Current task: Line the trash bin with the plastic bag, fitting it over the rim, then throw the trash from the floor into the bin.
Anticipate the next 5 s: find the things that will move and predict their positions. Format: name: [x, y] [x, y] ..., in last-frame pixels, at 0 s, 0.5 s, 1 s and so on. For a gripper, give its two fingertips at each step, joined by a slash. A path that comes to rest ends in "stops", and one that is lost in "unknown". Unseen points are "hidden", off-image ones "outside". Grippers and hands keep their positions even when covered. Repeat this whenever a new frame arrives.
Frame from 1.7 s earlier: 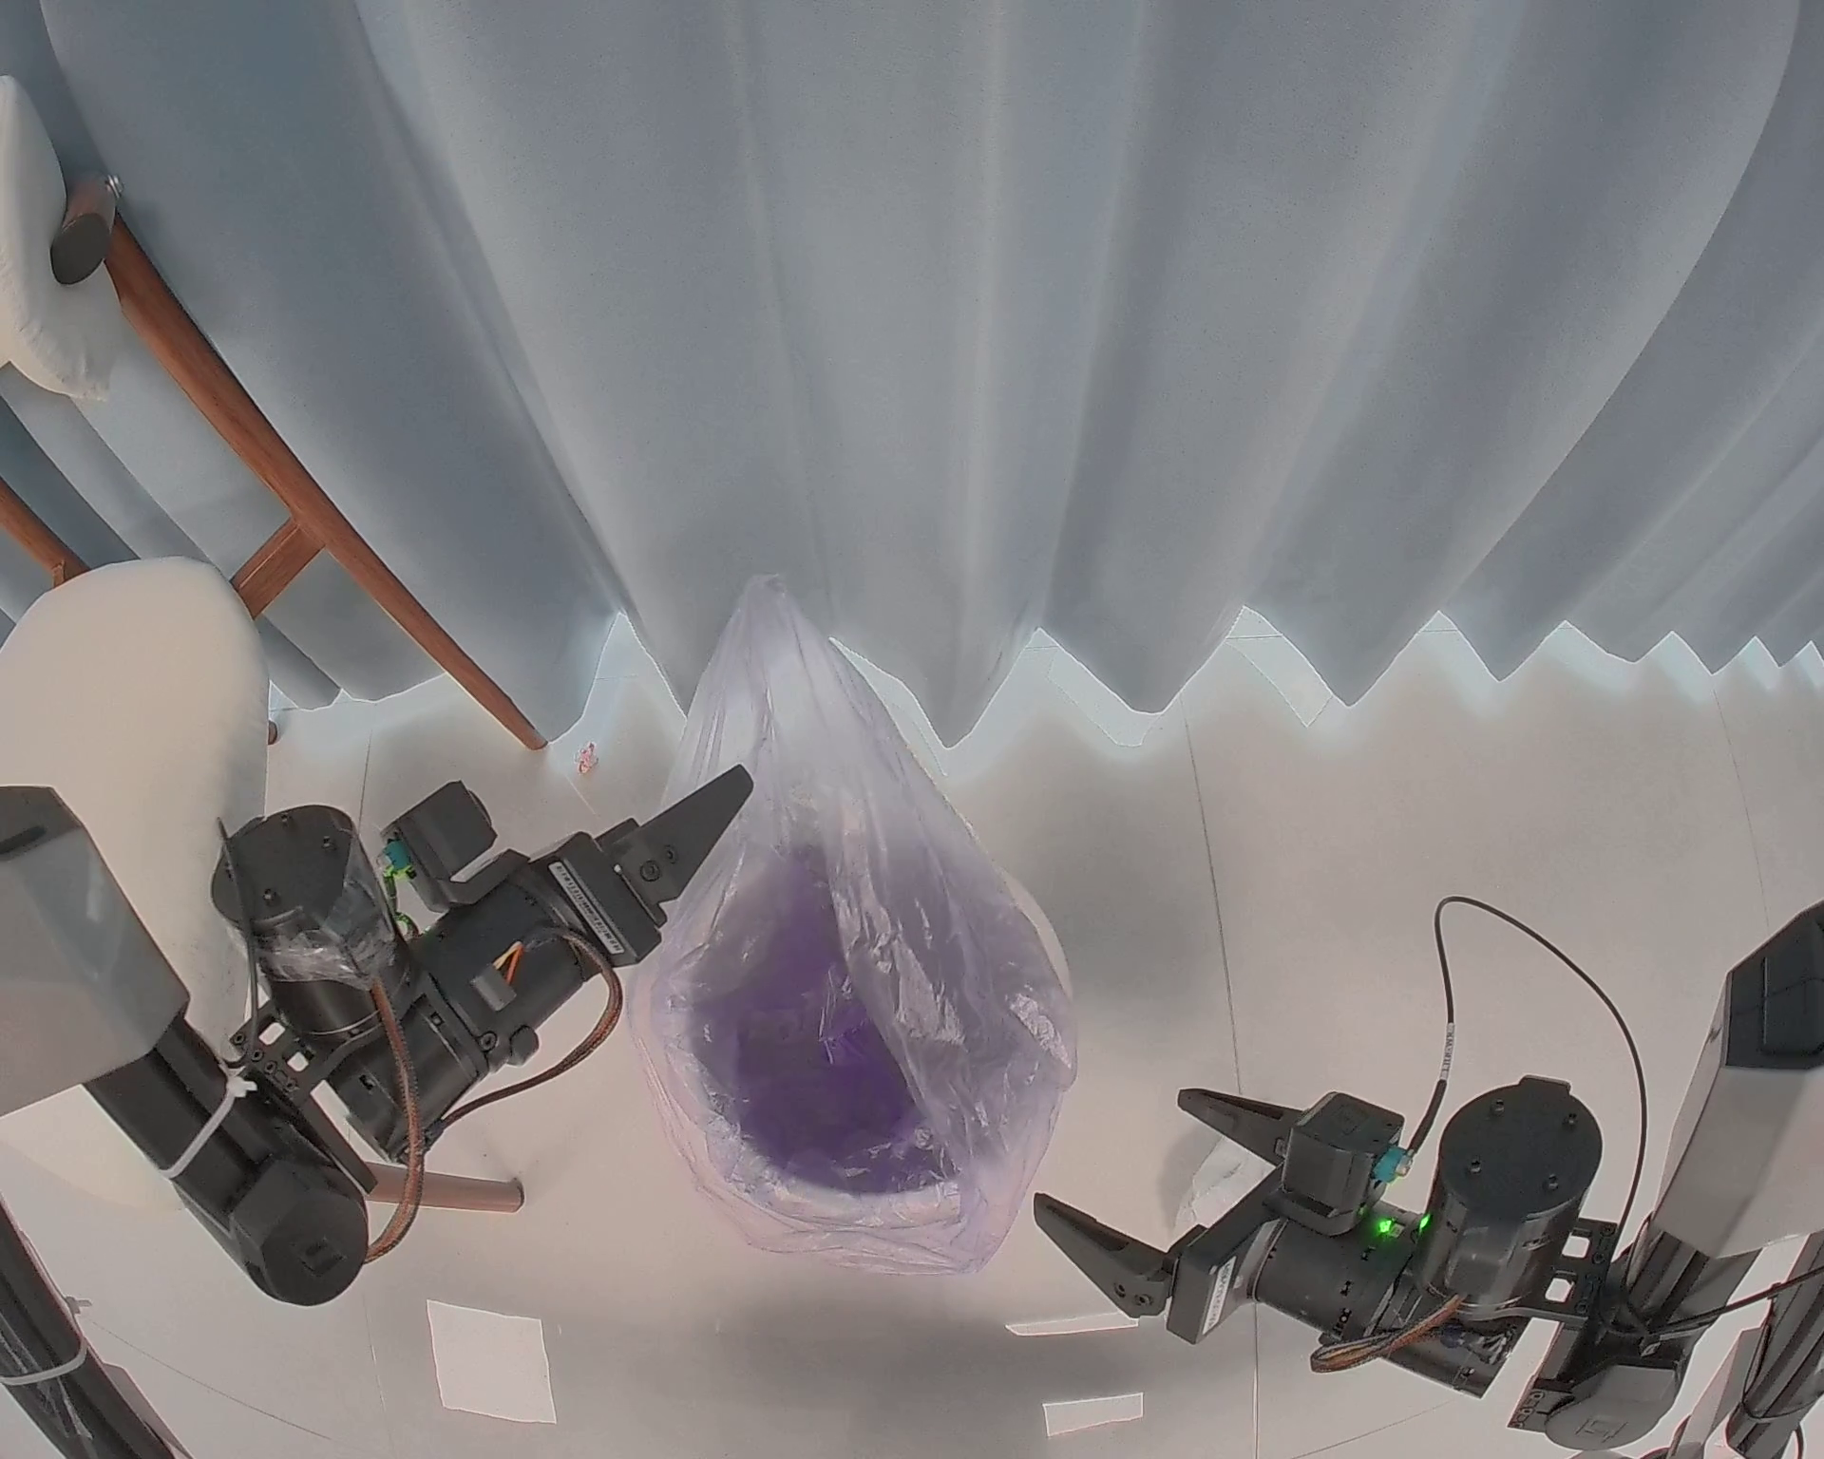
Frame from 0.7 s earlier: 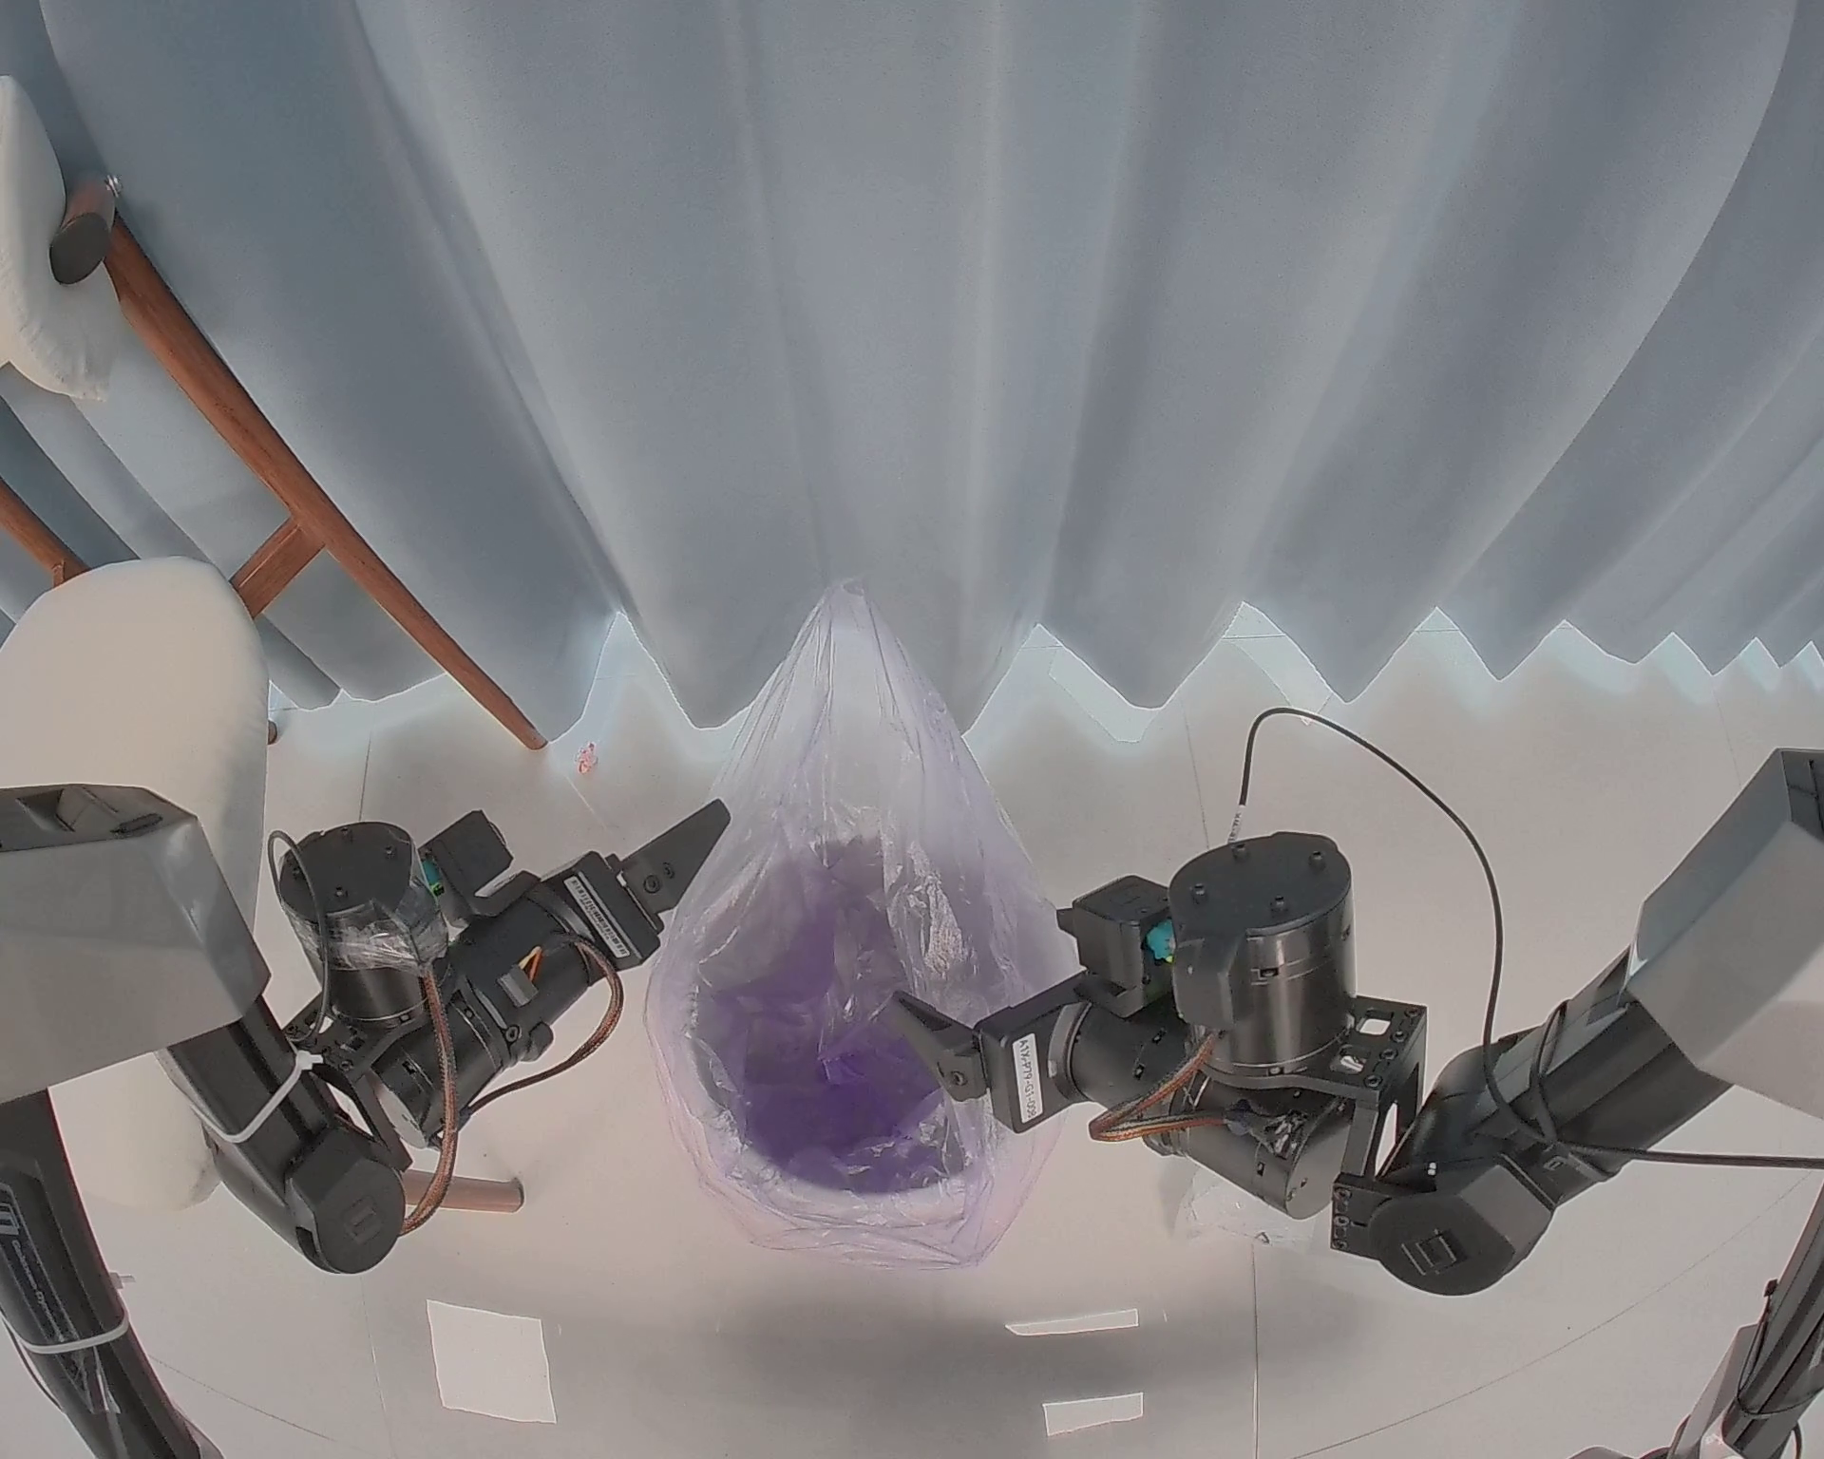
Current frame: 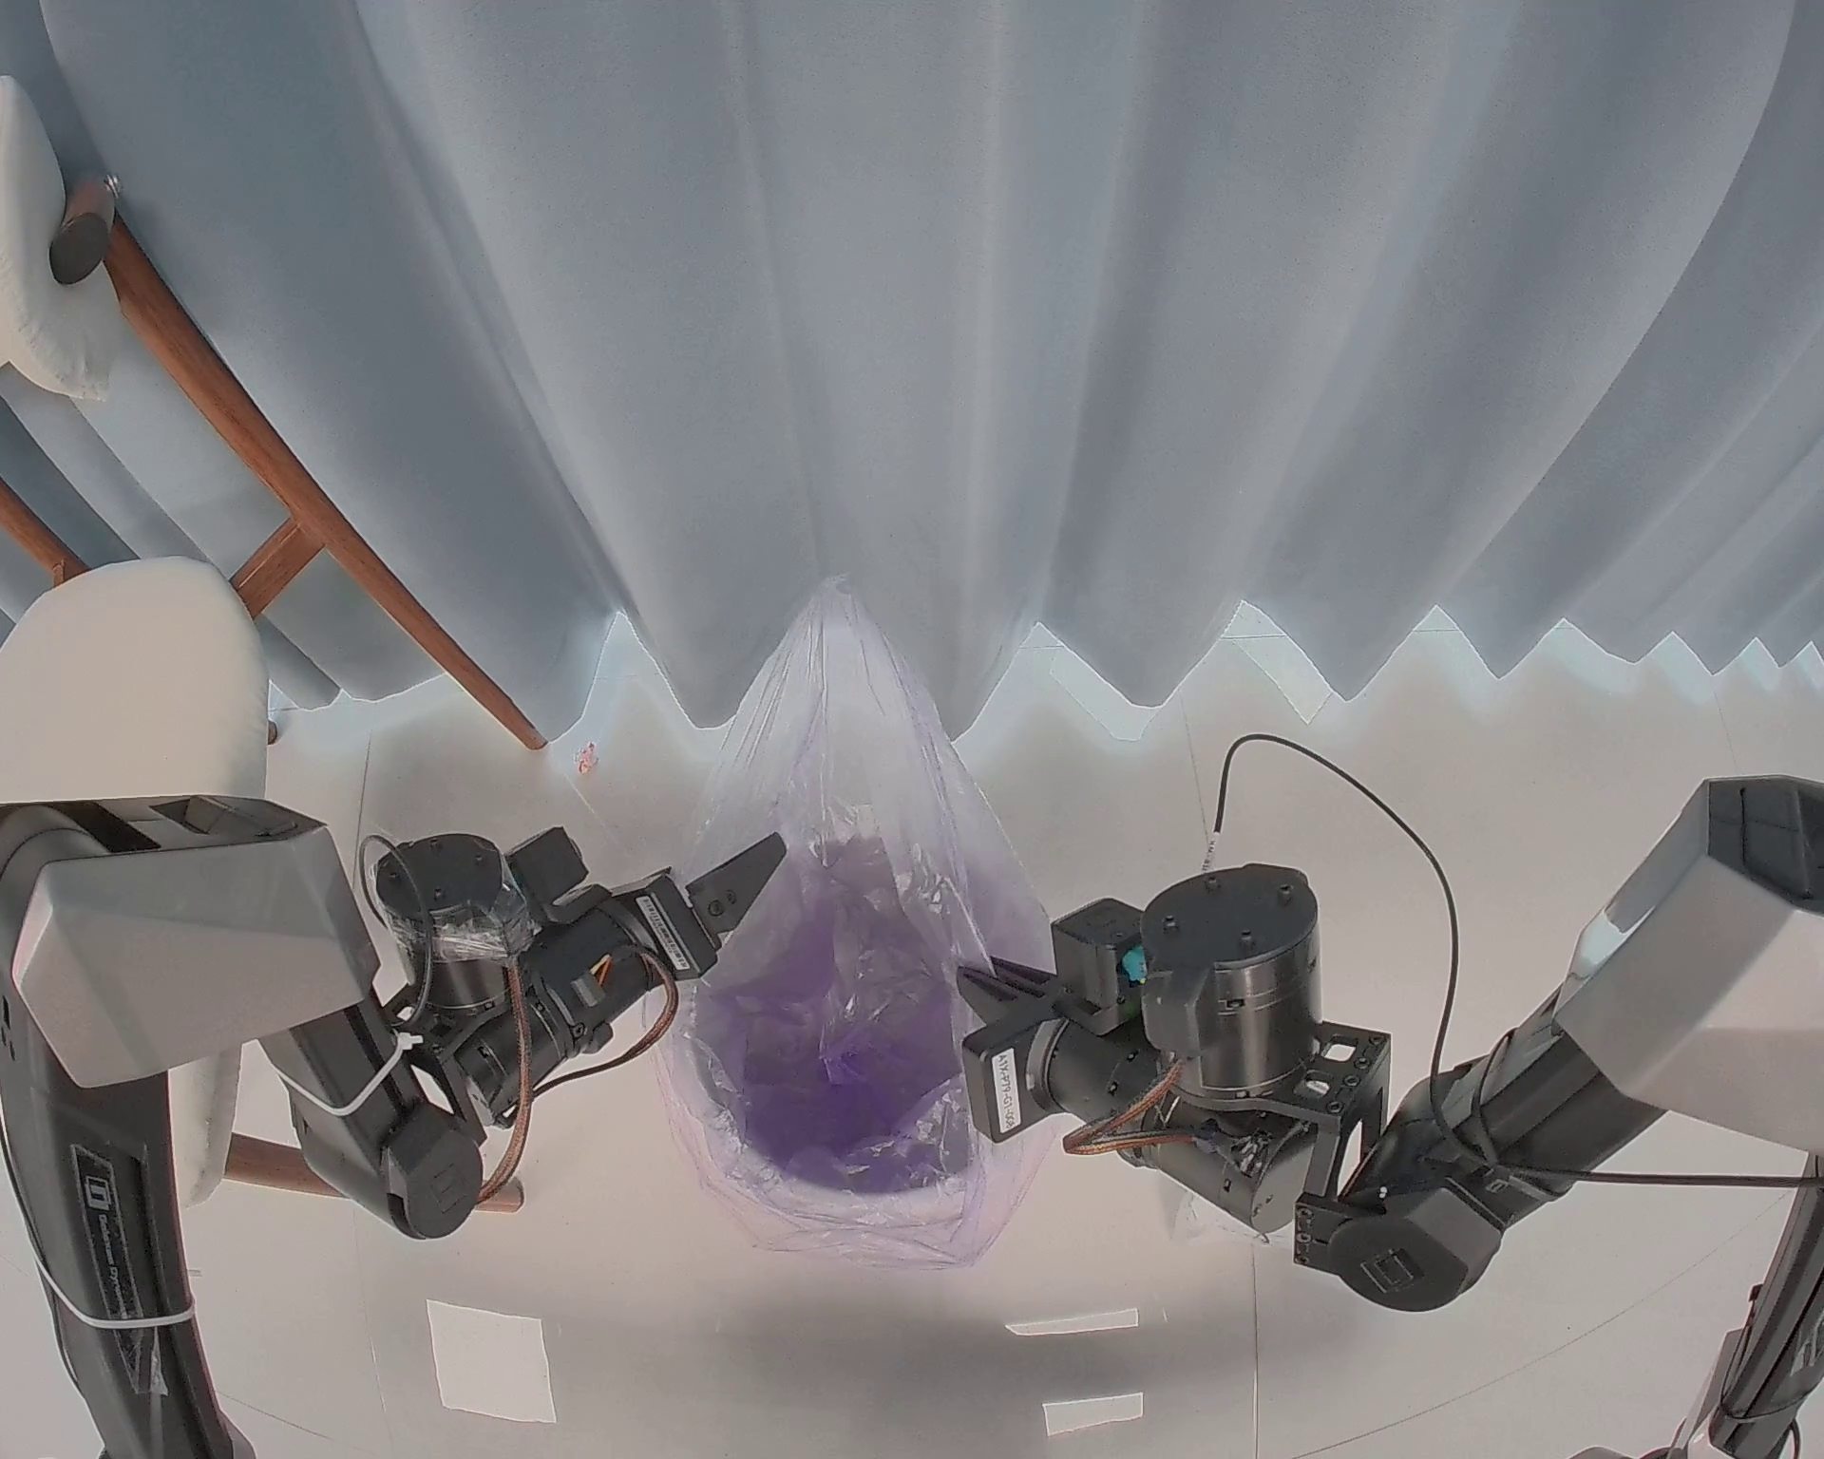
purple plastic bag: [852, 977] [865, 950] [878, 929] [882, 931] [884, 946] [887, 980] [885, 1002] [884, 1005] [890, 1003] [892, 980] [893, 908]
crumpled white trash: [1243, 1188] [1243, 1188] [1243, 1188] [1243, 1188] [1243, 1188] [1243, 1188] [1243, 1188] [1243, 1188] [1243, 1188] [1243, 1171] [1243, 1116]
robot's left gripper: [672, 871]/[773, 842] [750, 798]/[756, 797] [756, 823]/[761, 822] [726, 809]/[730, 807] [729, 823]/[733, 821] [726, 851]/[730, 850] [694, 851]/[698, 850] [658, 867]/[720, 846] [629, 852]/[721, 820] [589, 724]/[692, 698] [635, 710]/[741, 697]
robot's right gripper: [971, 981]/[982, 976] [1003, 933]/[1013, 929] [1113, 833]/[1122, 831] [1143, 800]/[1151, 799] [1164, 843]/[1171, 842] [1156, 905]/[1163, 904] [1152, 966]/[1159, 965] [1103, 967]/[1213, 966] [1128, 921]/[1225, 951] [1089, 960]/[1186, 989] [1041, 883]/[1138, 942]

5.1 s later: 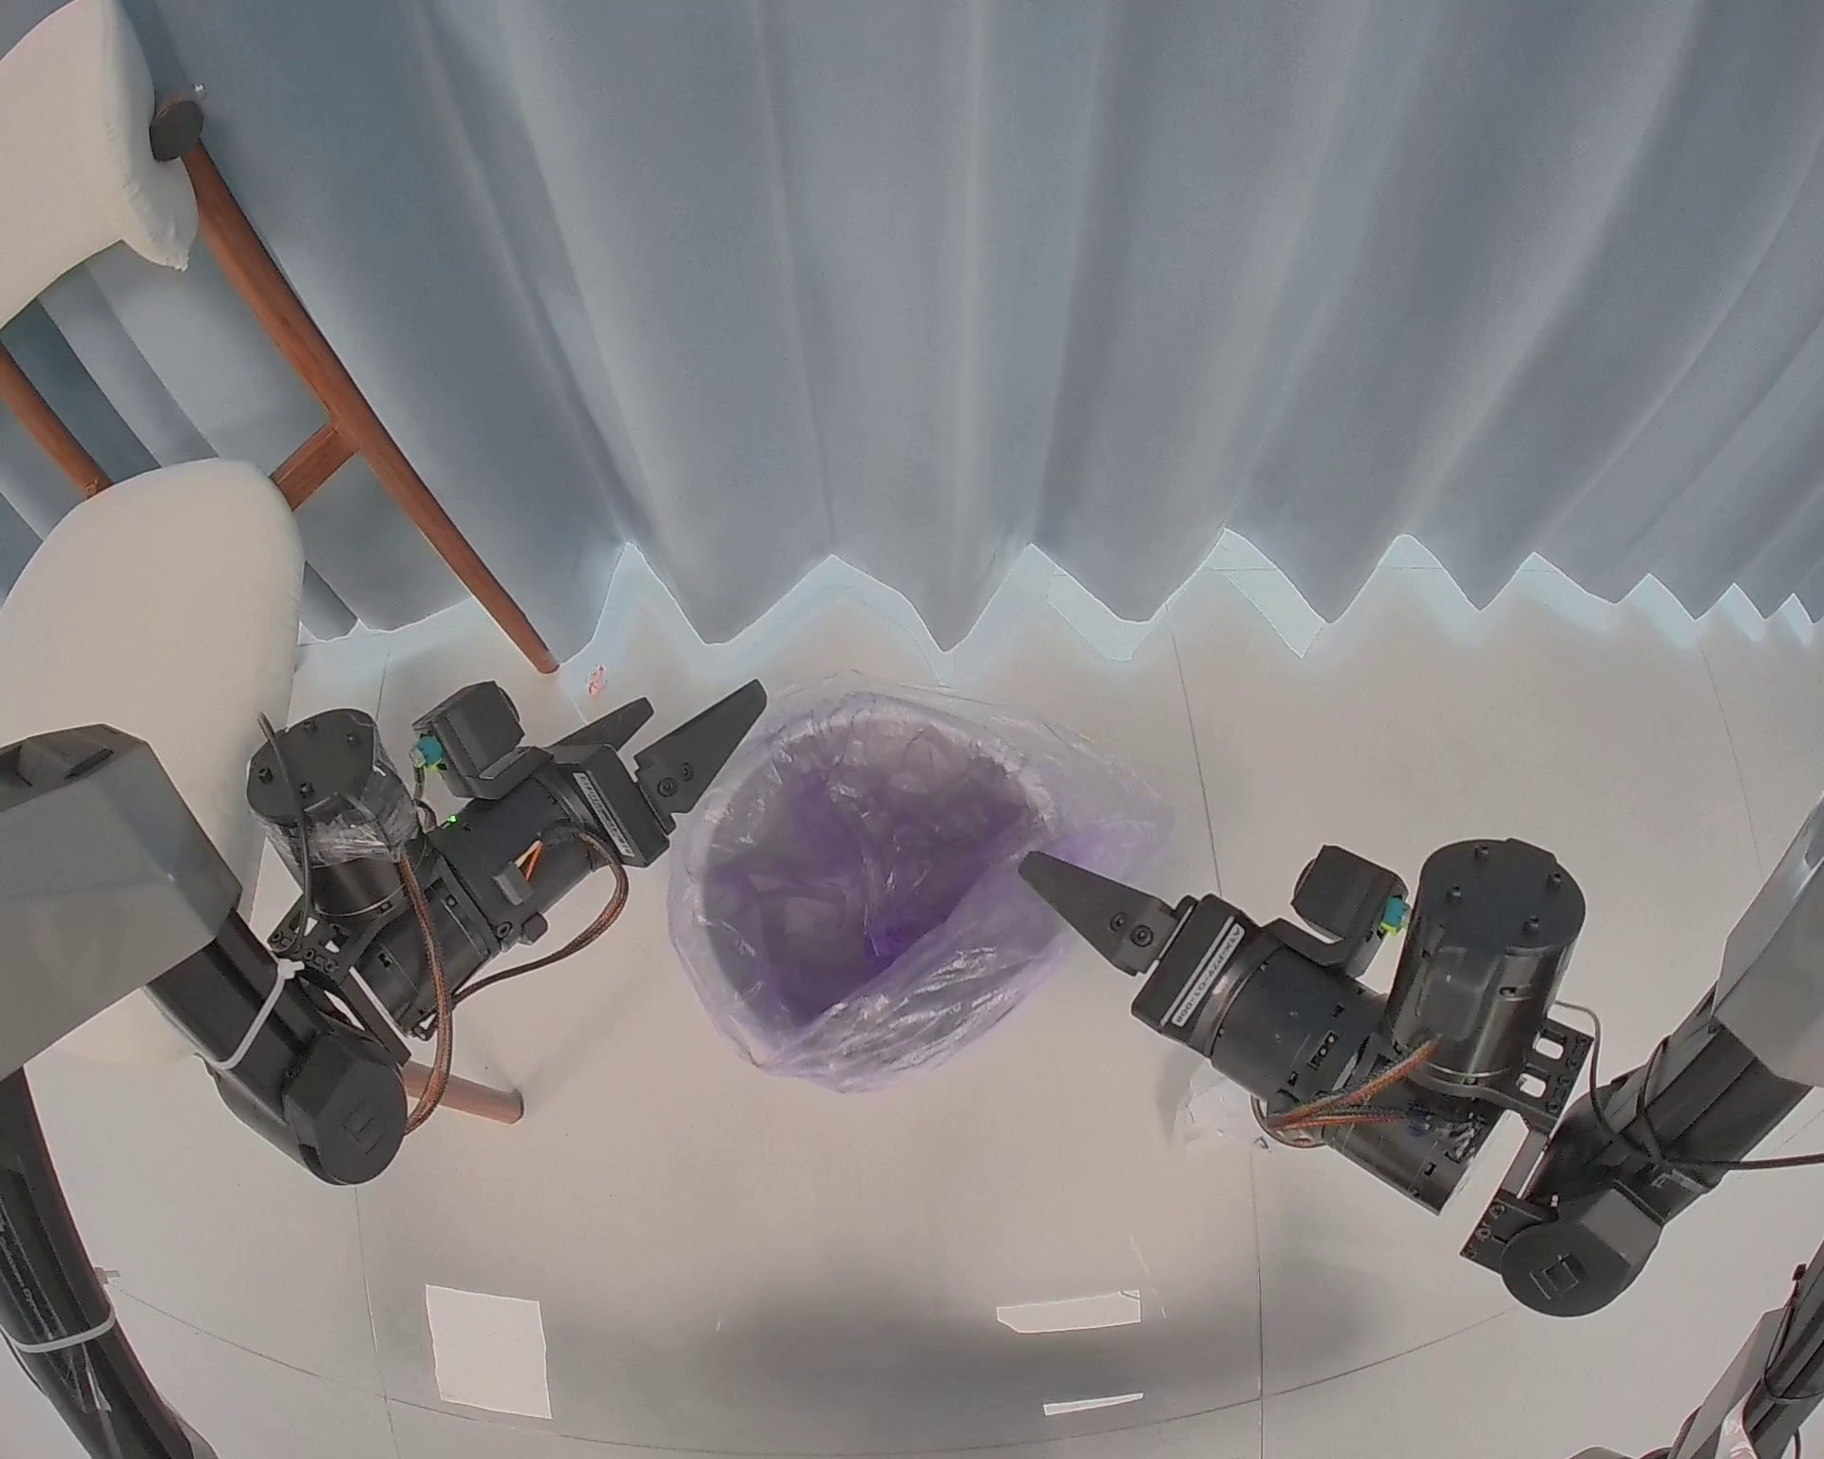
purple plastic bag: [895, 881] [895, 829] [895, 829] [895, 829] [893, 829] [890, 829] [894, 838] [901, 852] [909, 866] stops
crumpled white trash: [1243, 1094] [1243, 1054] stops
robot's left gripper: [641, 704]/[748, 691] [555, 557]/[658, 531] [472, 474]/[553, 458] [449, 455]/[526, 437] [359, 390]/[420, 356] [347, 379]/[404, 343] [354, 387]/[413, 353] [357, 393]/[416, 360] [365, 403]/[425, 374] [377, 418]/[439, 392] [409, 447]/[479, 423]
robot's right gripper: [1036, 874]/[1136, 936] [1000, 889]/[1133, 957] [978, 921]/[1125, 968] [937, 920]/[1079, 968] [924, 922]/[1063, 971] [887, 898]/[1023, 953] [947, 939]/[954, 942] [976, 1064]/[984, 1066] [971, 1118]/[978, 1119] [999, 1095]/[1006, 1096] [912, 1149]/[1041, 1160]

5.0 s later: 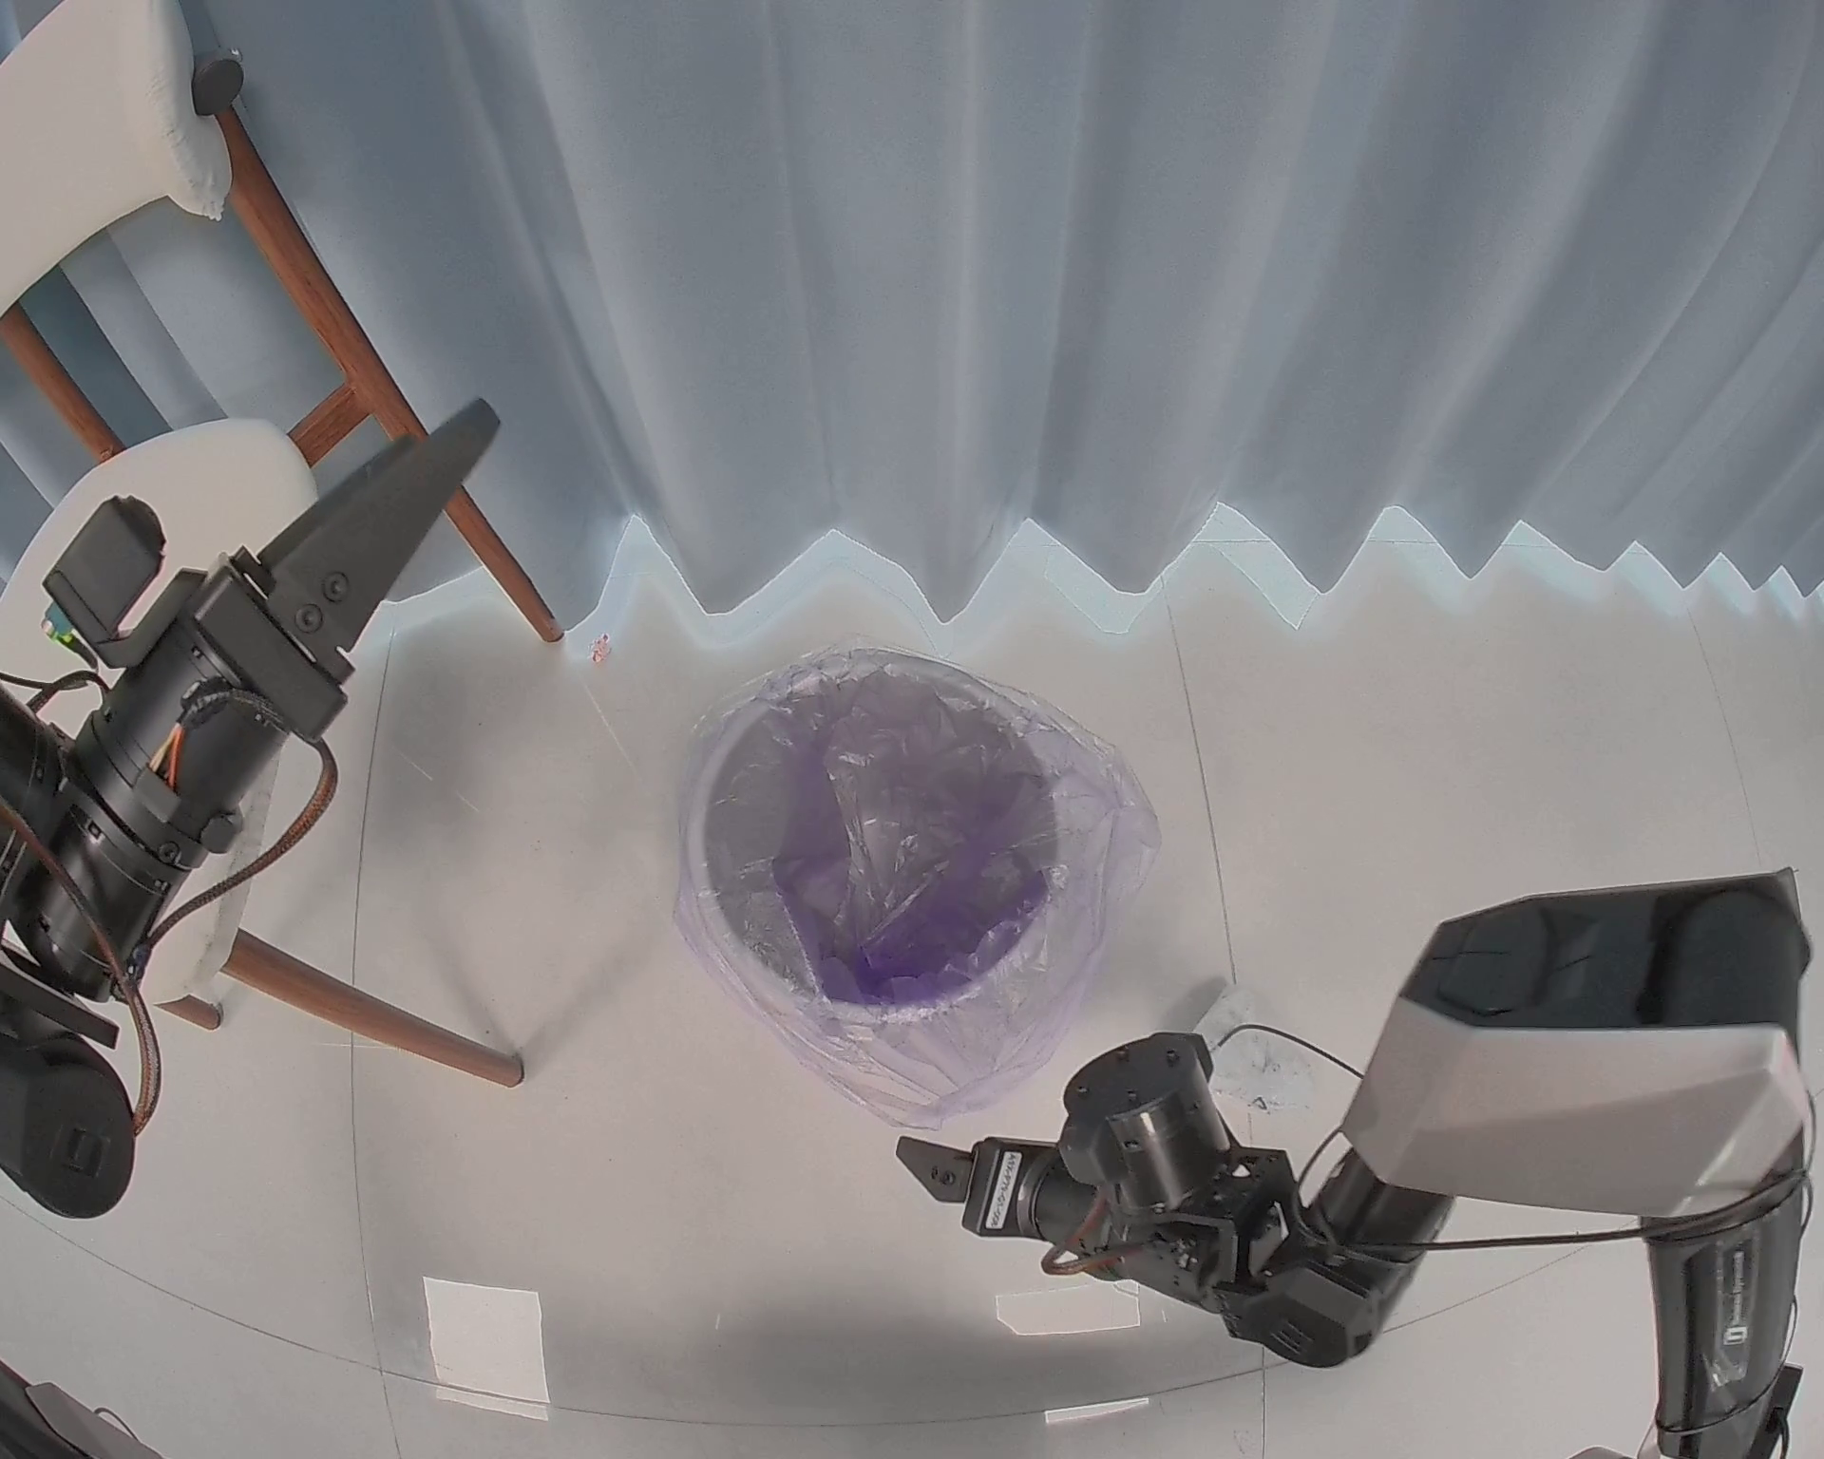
robot's left gripper: [409, 447]/[479, 423] [591, 748]/[691, 730] [666, 872]/[773, 890] [666, 981]/[768, 1002] [665, 973]/[770, 985] [706, 950]/[817, 964] [722, 1026]/[837, 1062] [705, 1010]/[815, 1034] [660, 974]/[761, 977] [622, 936]/[707, 911] [630, 998]/[710, 967]
robot's right gripper: [912, 1149]/[1041, 1160] [1030, 1058]/[1141, 1073] [1213, 877]/[1272, 925] [1216, 890]/[1275, 935] [1202, 881]/[1259, 923] [1187, 907]/[1249, 945] [1183, 920]/[1246, 956] [1178, 926]/[1242, 961] [1175, 936]/[1240, 970] [1169, 944]/[1235, 976] [1160, 956]/[1228, 986]

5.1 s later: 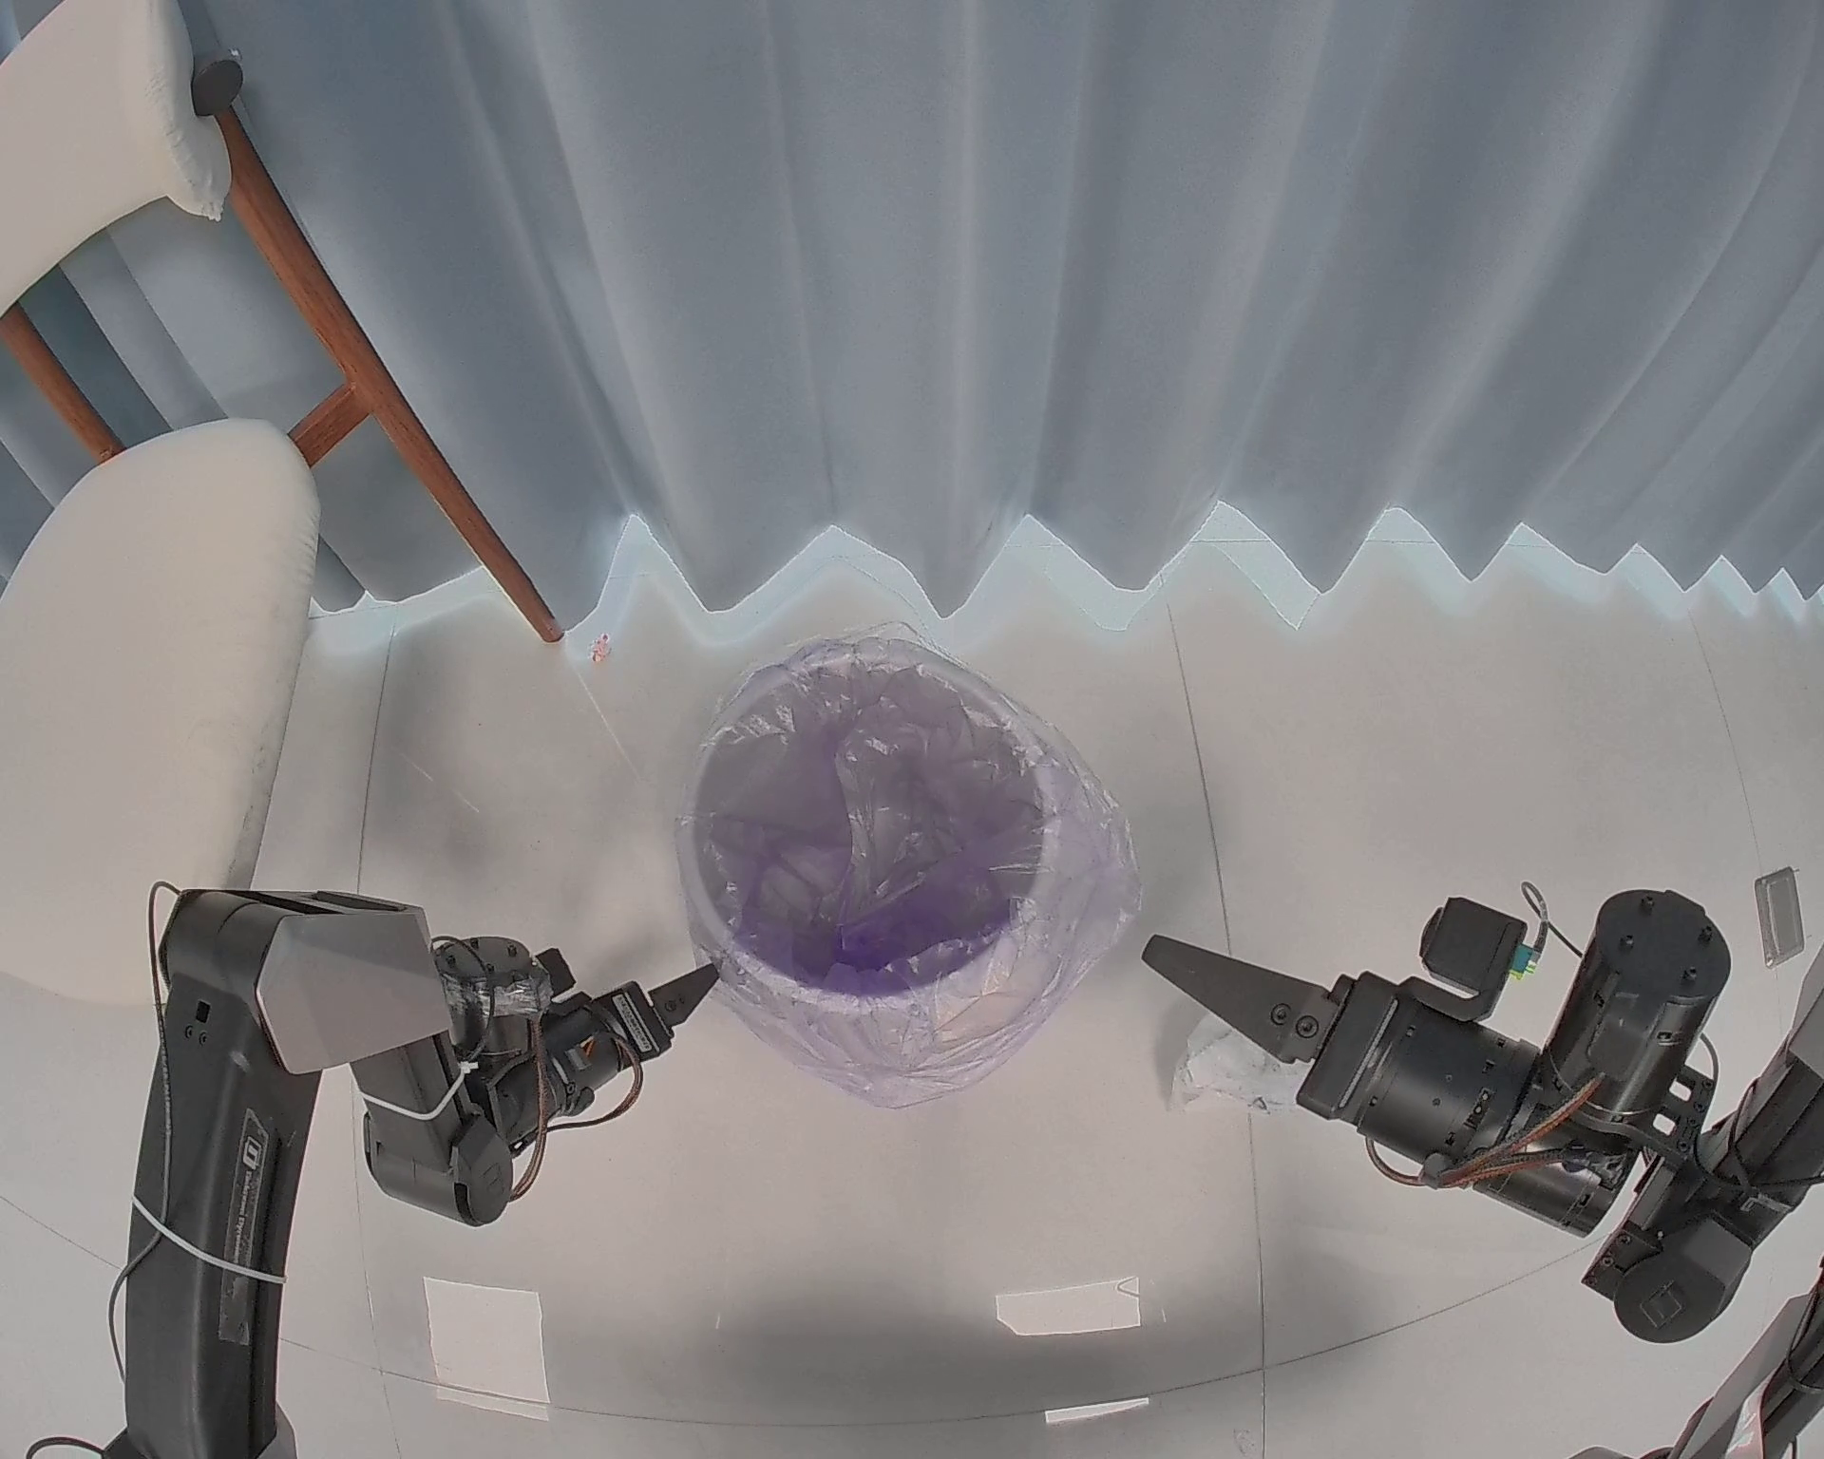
purple plastic bag: [901, 863] [901, 863] [901, 863] [901, 863] [901, 863] [902, 862] [875, 862] [776, 863] [683, 868] [671, 868] [675, 828]
crumpled white trash: [1243, 1054] [1243, 1054] [1243, 1054] [1243, 1054] [1243, 1054] [1243, 1054] [1220, 1057] [1139, 1065] [1061, 1076] [1049, 1077] [1048, 1044]
robot's left gripper: [631, 1004]/[710, 971] [615, 951]/[696, 915] [532, 684]/[625, 635] [502, 489]/[530, 381] [586, 647]/[545, 575] [551, 657]/[534, 660] [509, 615]/[476, 582] [432, 565]/[391, 528] [266, 472]/[243, 419] [233, 420]/[215, 367] [245, 443]/[210, 387]
robot's right gripper: [1159, 959]/[1227, 989] [1153, 968]/[1223, 998] [1155, 951]/[1221, 984] [1151, 862]/[1190, 936] [1119, 893]/[1160, 966] [1106, 995]/[1155, 1040] [1155, 932]/[1262, 952] [1104, 899]/[1211, 905] [1089, 936]/[1191, 941] [1061, 1008]/[1163, 1010] [1018, 986]/[1119, 992]

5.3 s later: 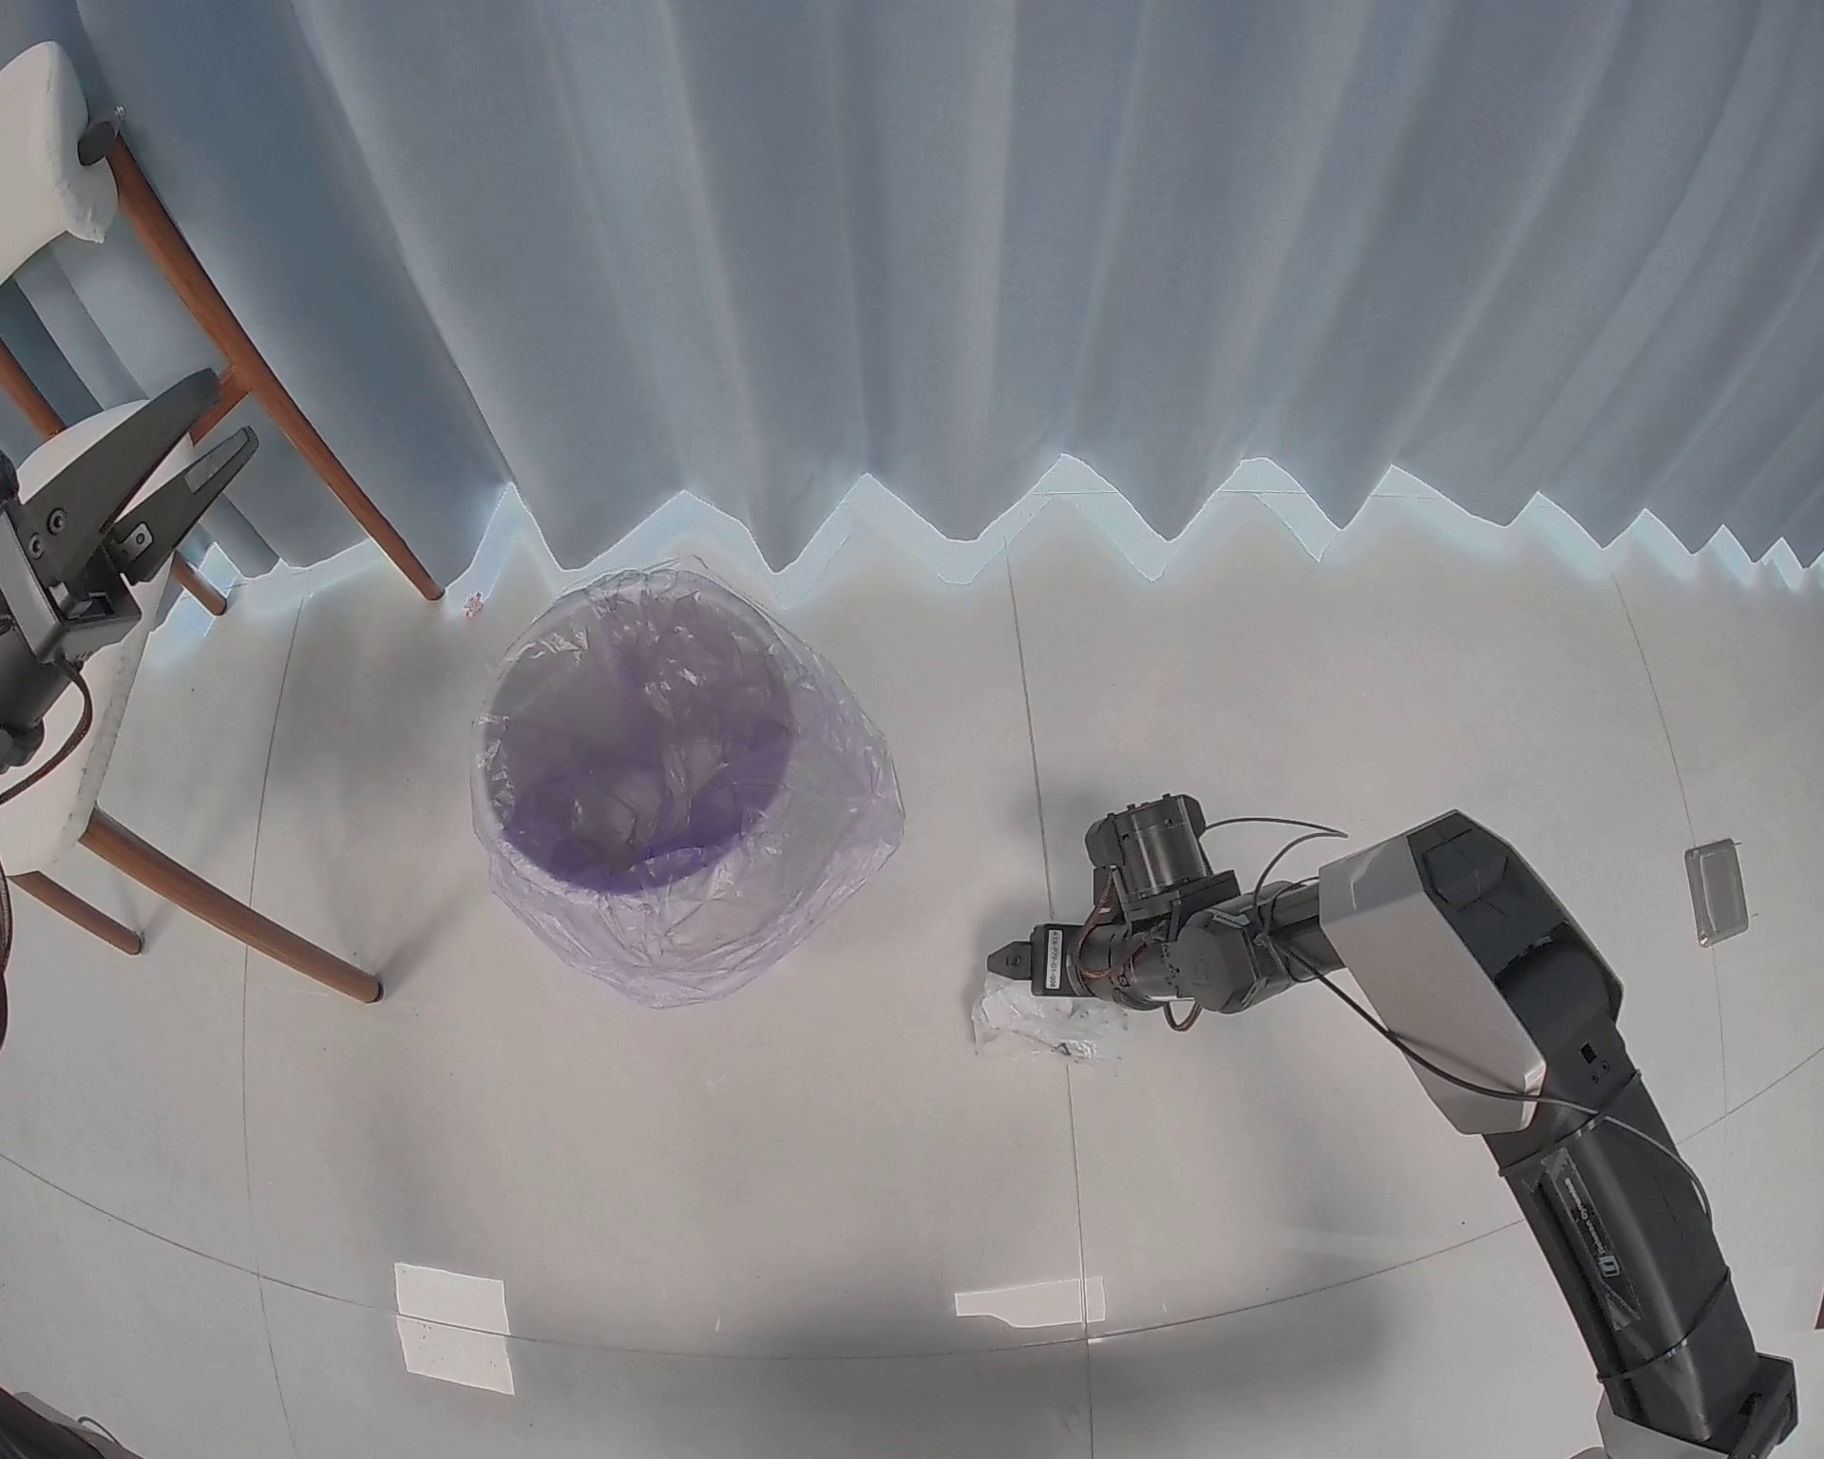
purple plastic bag: [678, 784] [678, 778] [678, 774] [683, 729] [687, 685] [687, 681] [687, 681] [744, 755] [838, 802] [933, 848] [952, 862]
crumpled white trash: [1046, 1006] [1076, 1043] [1092, 1066] [1082, 1029] [1087, 997] [1117, 1009] [1086, 906] [1015, 653] [982, 710] [950, 767] [968, 801]
robot's left gripper: [237, 433]/[197, 386] [238, 441]/[198, 396] [235, 433]/[195, 387] [221, 410]/[177, 363] [221, 412]/[177, 364] [220, 413]/[175, 366] [218, 445]/[173, 395] [206, 489]/[155, 444] [202, 491]/[146, 449] [217, 494]/[155, 459] [219, 500]/[155, 467]
robot's right gripper: [999, 967]/[1101, 970] [1047, 982]/[1053, 983] [1049, 1002]/[1150, 996] [1054, 1009]/[1164, 994] [1037, 1019]/[1143, 1007] [1091, 985]/[1104, 985] [1065, 866]/[1078, 867] [1022, 612]/[1034, 614] [873, 773]/[887, 771] [901, 793]/[912, 791] [953, 797]/[963, 795]

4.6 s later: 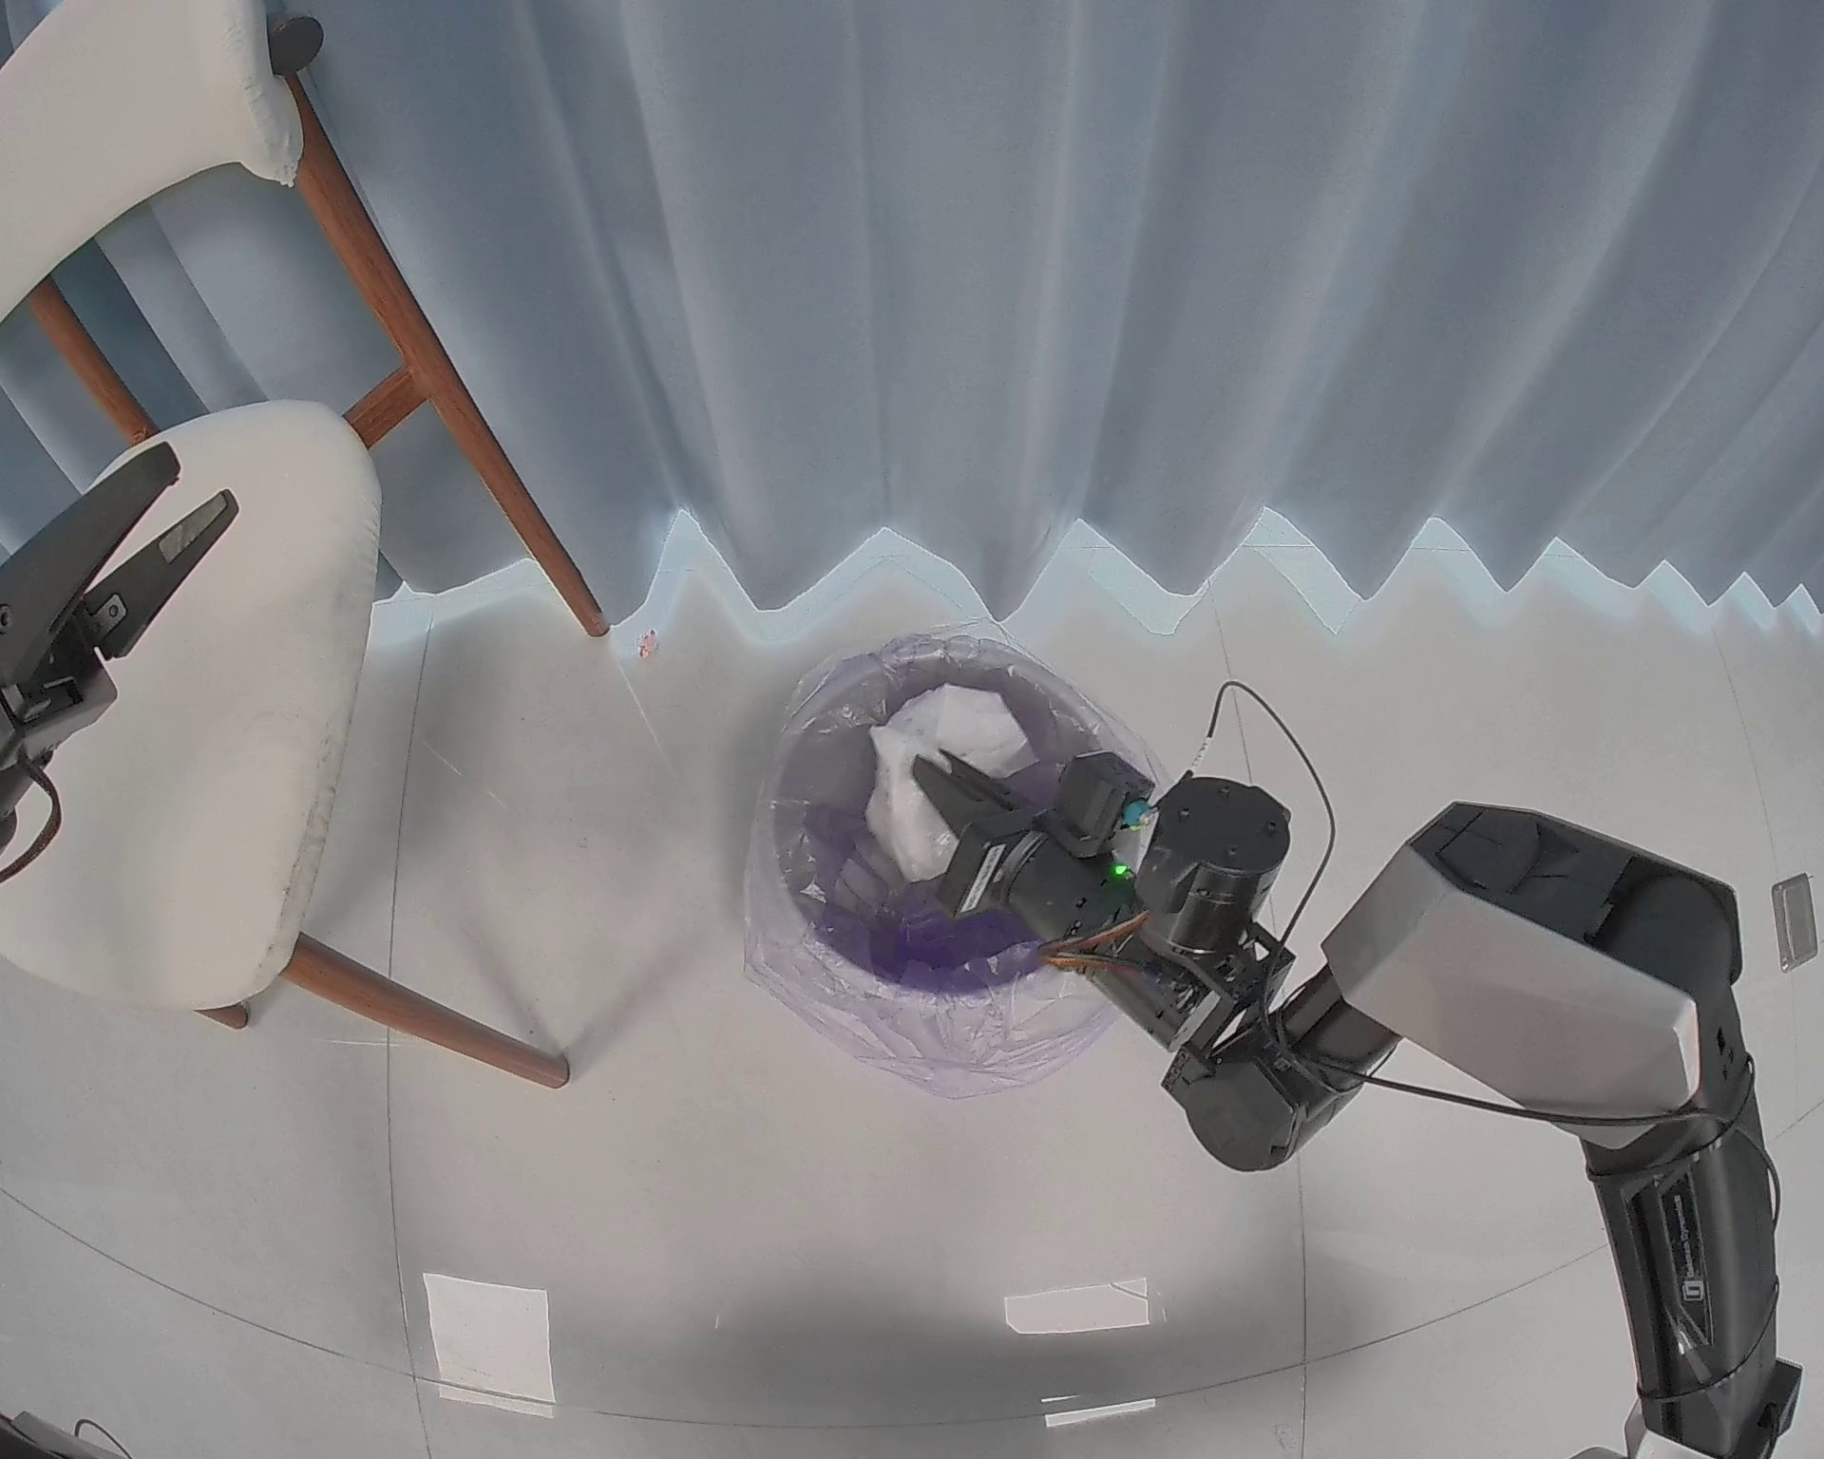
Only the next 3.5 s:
crumpled white trash: [943, 778] [975, 806] [969, 863] stops
robot's left gripper: [218, 496]/[154, 462] [220, 499]/[155, 467] [223, 498]/[156, 466] [261, 495]/[172, 476] [270, 598]/[55, 741] [89, 1030]/outside [72, 1127]/[159, 1213] [41, 1216]/[156, 1248]
robot's right gripper: [928, 768]/[939, 766] [952, 801]/[963, 799] [895, 826]/[1011, 803] [1049, 833]/[1179, 803] [1478, 809]/[1582, 787] [1699, 1033]/[1785, 981] [1727, 1168]/[1819, 1111] [1731, 1204]/[1822, 1152]

